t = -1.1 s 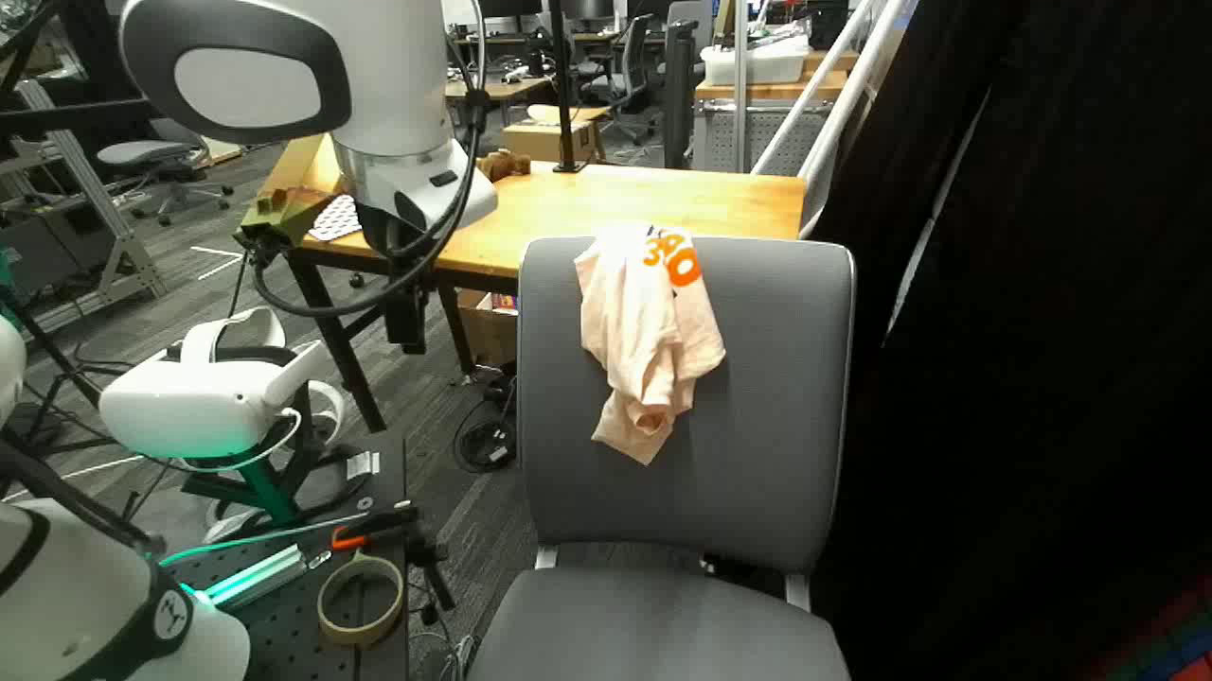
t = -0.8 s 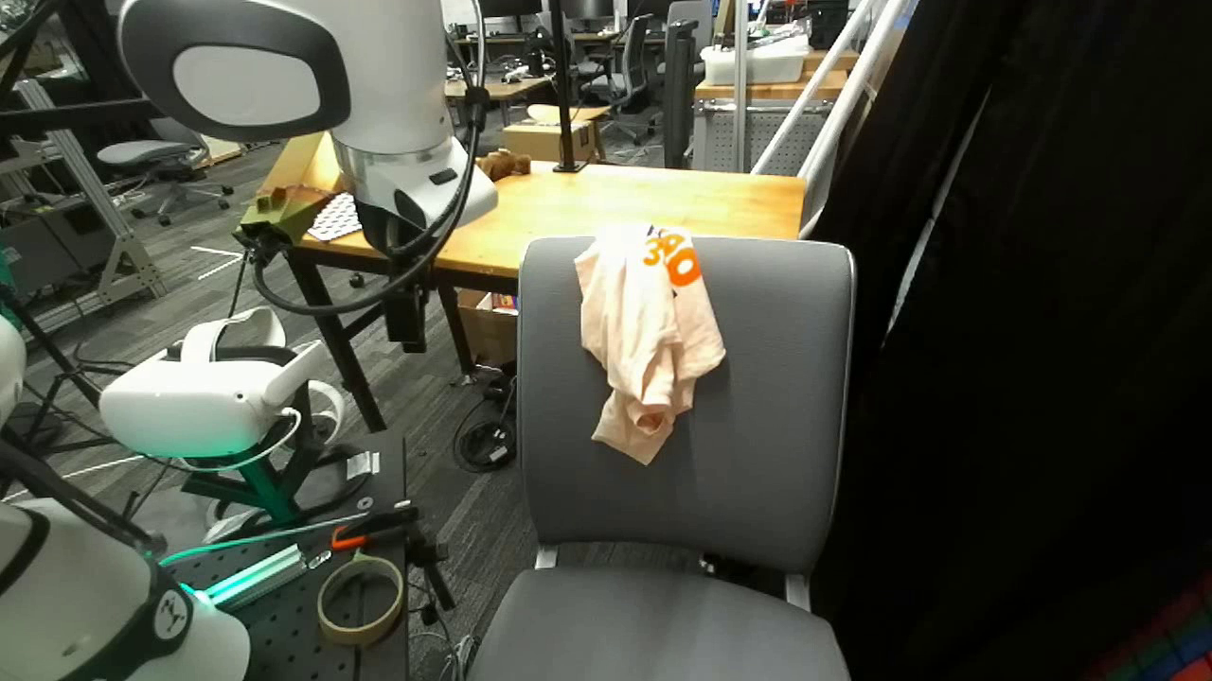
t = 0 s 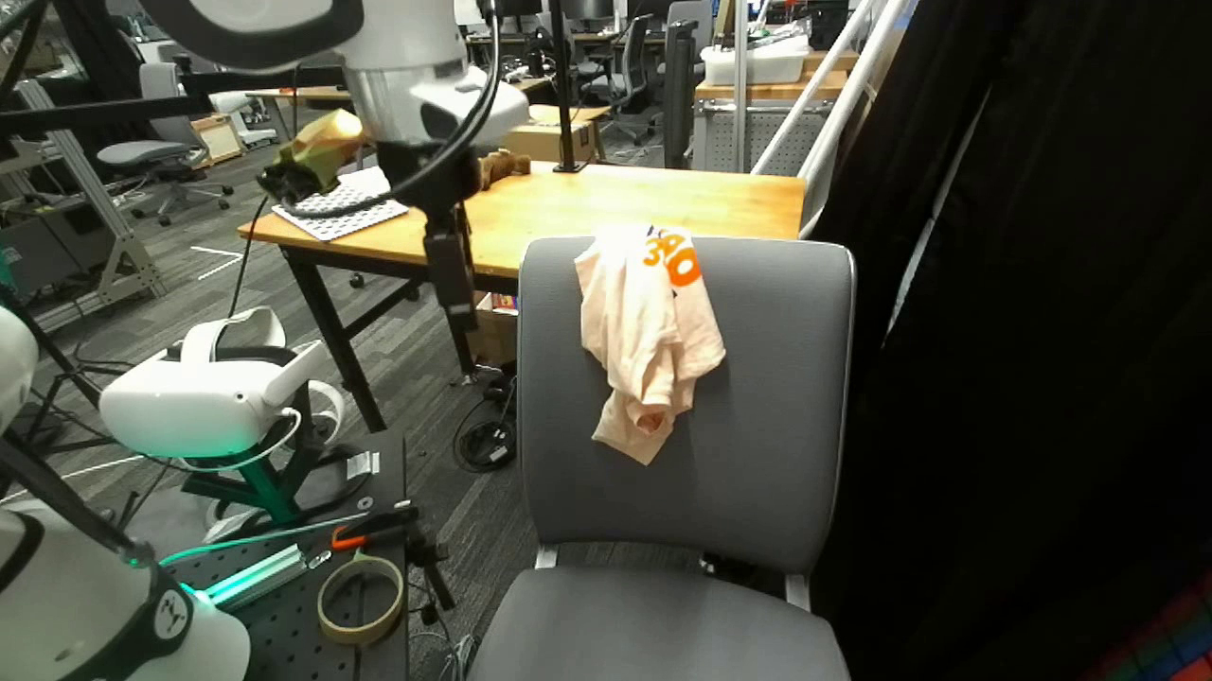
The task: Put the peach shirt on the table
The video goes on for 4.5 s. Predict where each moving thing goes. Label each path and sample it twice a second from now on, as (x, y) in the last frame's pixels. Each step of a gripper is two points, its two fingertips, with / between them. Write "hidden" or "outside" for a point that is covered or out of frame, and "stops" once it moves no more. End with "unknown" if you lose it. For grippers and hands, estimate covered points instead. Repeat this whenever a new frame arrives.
peach shirt: (648, 335) (648, 335) (648, 335) (648, 335) (648, 335) (647, 332) (628, 273) (556, 171) (548, 208) (540, 245)
gripper: (469, 328)/(467, 283) (533, 157)/(495, 142) (615, 158)/(556, 148) (647, 224)/(589, 206) (648, 259)/(601, 242) (631, 253)/(615, 247) (611, 177)/(606, 176) (527, 61)/(521, 61) (532, 87)/(527, 88) (542, 139)/(529, 140)

